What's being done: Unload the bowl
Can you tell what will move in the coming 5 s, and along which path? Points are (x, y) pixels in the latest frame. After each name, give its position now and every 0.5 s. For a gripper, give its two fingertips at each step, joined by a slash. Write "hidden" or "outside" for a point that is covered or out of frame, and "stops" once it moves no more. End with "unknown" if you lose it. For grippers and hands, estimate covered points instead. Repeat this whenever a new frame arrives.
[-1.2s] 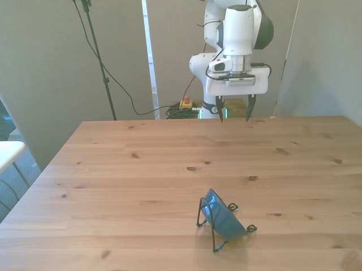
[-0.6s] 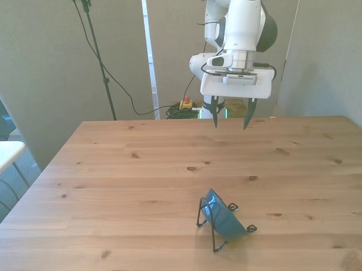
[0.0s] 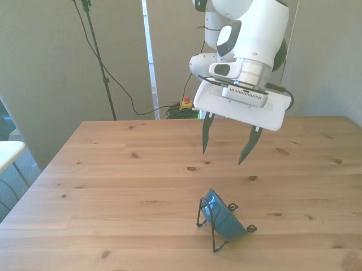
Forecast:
blue bowl: (223, 217) (223, 217) (223, 217) (223, 217) (223, 217) (223, 217) (224, 217) (224, 215) (231, 208) (255, 182) (262, 159)
gripper: (205, 151)/(238, 161) (191, 168)/(223, 183) (188, 181)/(219, 198) (185, 186)/(216, 204) (188, 187)/(218, 207) (195, 191)/(214, 204) (200, 196)/(207, 201) (204, 198)/(204, 198) (207, 191)/(207, 191) (240, 169)/(240, 169) (242, 152)/(242, 152)

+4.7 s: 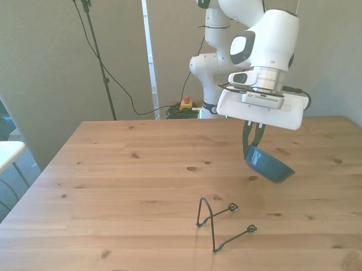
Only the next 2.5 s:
blue bowl: (269, 164) (257, 156) (249, 152) (248, 158) stops
gripper: (246, 157)/(246, 157) (238, 152)/(238, 152) (231, 151)/(231, 151) (231, 157)/(231, 157) (229, 159)/(233, 158) (229, 148)/(245, 146)

